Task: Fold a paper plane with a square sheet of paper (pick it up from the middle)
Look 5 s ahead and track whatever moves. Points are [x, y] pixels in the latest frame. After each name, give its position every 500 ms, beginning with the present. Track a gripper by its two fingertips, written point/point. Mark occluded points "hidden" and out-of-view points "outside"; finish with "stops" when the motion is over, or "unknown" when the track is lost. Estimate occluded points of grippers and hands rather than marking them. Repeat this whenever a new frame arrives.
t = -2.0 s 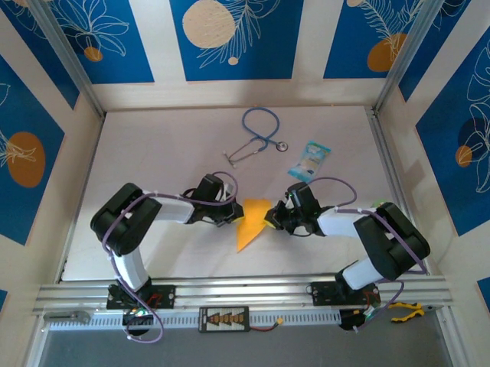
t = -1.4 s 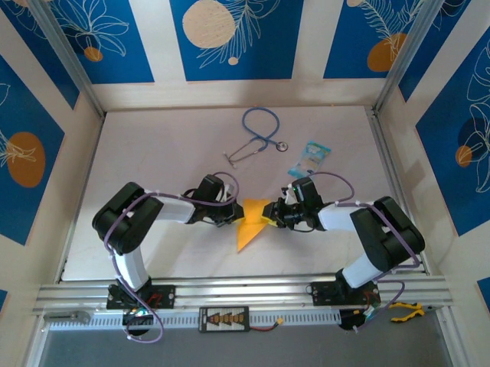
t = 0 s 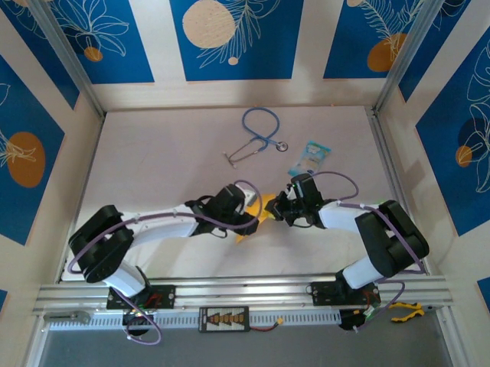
orange folded paper: [255, 214] [257, 213] [257, 213] [257, 213] [257, 213] [257, 213] [257, 214] [257, 214] [259, 213] [264, 213] [268, 212]
robot's left gripper: [247, 221]/[255, 224] [251, 228]/[258, 235] [247, 228]/[251, 233] [247, 228]/[250, 231] [248, 228]/[250, 230] [249, 226]/[252, 230] [250, 227]/[251, 228] [251, 227]/[251, 227] [254, 226]/[254, 227] [261, 225]/[261, 225] [265, 227]/[265, 227]
robot's right gripper: [265, 209]/[265, 210] [266, 210]/[266, 210] [266, 210]/[266, 210] [266, 210]/[266, 210] [266, 209]/[266, 210] [266, 210]/[266, 210] [266, 209]/[266, 210] [273, 204]/[279, 211] [287, 207]/[294, 215] [284, 208]/[290, 214] [277, 210]/[281, 213]

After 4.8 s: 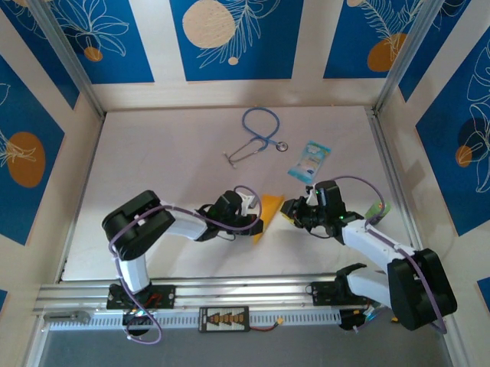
robot's right gripper: [280, 209]/[284, 214] [275, 215]/[277, 217] [272, 213]/[274, 214] [269, 209]/[270, 210] stops

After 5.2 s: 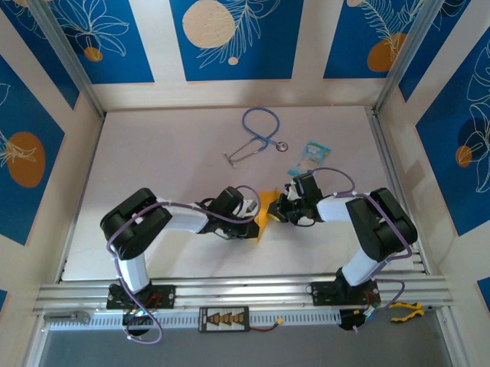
orange folded paper: [266, 211] [266, 211] [265, 211] [265, 212] [265, 212] [265, 212] [265, 212] [265, 212] [265, 212] [262, 215] [257, 219]
robot's left gripper: [259, 237]/[259, 237] [256, 241]/[257, 241] [256, 243]/[256, 243] [251, 242]/[252, 242] [267, 228]/[267, 228] [263, 237]/[263, 237] [260, 244]/[260, 244] [263, 228]/[263, 228] [266, 222]/[266, 222] [262, 227]/[263, 227] [256, 234]/[256, 234]

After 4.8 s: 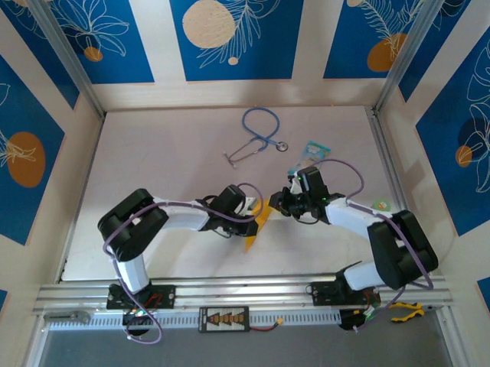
robot's right gripper: [269, 204]/[271, 205] [260, 217]/[261, 217] [264, 217]/[265, 217] [271, 208]/[272, 209] [278, 198]/[279, 199] [266, 202]/[268, 202] [272, 205]/[273, 206] [273, 189]/[274, 190] [259, 208]/[260, 209] [262, 213]/[263, 214] [263, 213]/[263, 214]

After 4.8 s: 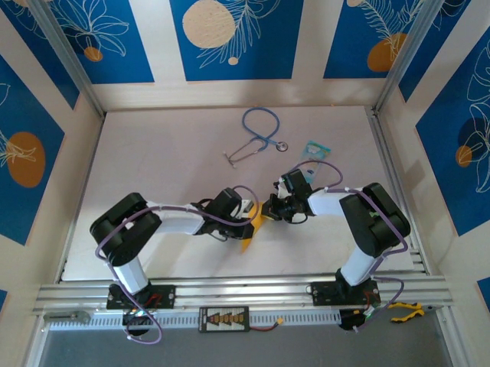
robot's left gripper: [252, 235]/[252, 235] [249, 241]/[249, 241] [237, 249]/[237, 249] [253, 228]/[253, 228] [254, 231]/[254, 231] [251, 224]/[253, 224] [240, 225]/[243, 226] [241, 231]/[247, 231] [244, 231]/[250, 232] [248, 231]/[253, 231] [253, 231]/[257, 231]
robot's right gripper: [263, 213]/[263, 214] [263, 213]/[263, 214] [263, 213]/[263, 214] [263, 213]/[263, 213] [271, 206]/[272, 206] [276, 194]/[278, 195] [269, 214]/[273, 215] [267, 215]/[270, 217] [265, 218]/[268, 220] stops

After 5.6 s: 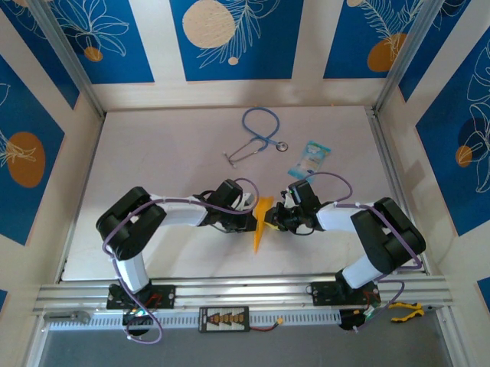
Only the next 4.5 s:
orange folded paper: [262, 219] [257, 218] [253, 217] stops
robot's left gripper: [256, 230]/[257, 230] [246, 221]/[246, 221] [242, 224]/[242, 224] [240, 225]/[244, 226] [240, 225]/[244, 225] [239, 223]/[247, 223] [235, 227]/[247, 227] [242, 225]/[247, 225] stops
robot's right gripper: [265, 220]/[268, 222] [260, 213]/[268, 217] [250, 216]/[256, 219] [253, 218]/[254, 219] stops

